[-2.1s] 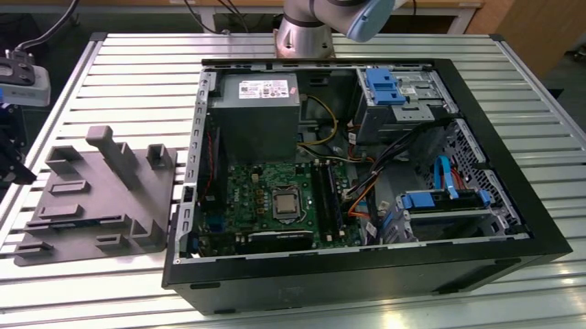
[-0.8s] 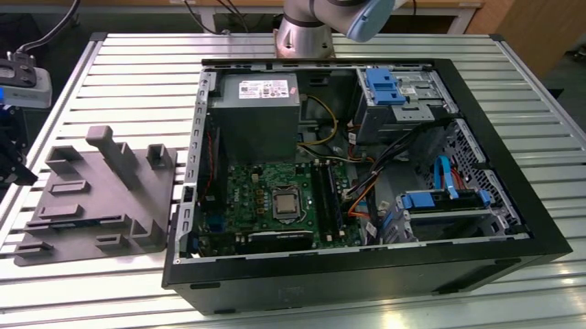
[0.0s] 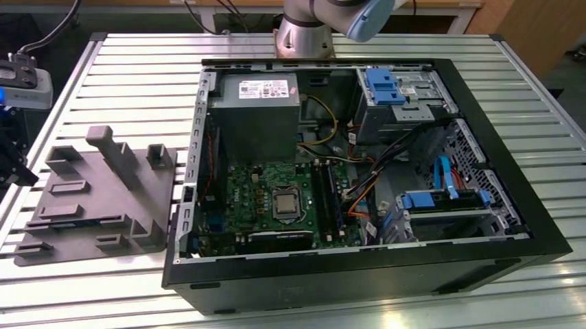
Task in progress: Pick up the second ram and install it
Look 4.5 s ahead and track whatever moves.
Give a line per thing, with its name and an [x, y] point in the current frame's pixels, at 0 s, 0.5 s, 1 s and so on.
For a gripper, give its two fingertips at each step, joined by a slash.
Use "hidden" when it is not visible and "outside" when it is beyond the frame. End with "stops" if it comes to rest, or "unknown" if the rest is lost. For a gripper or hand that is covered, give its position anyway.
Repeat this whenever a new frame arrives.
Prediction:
gripper: [30, 187]/[30, 187] [31, 187]/[30, 188] [35, 190]/[34, 191] [37, 192]/[37, 193] [38, 193]/[37, 193] [38, 193]/[38, 193] stops

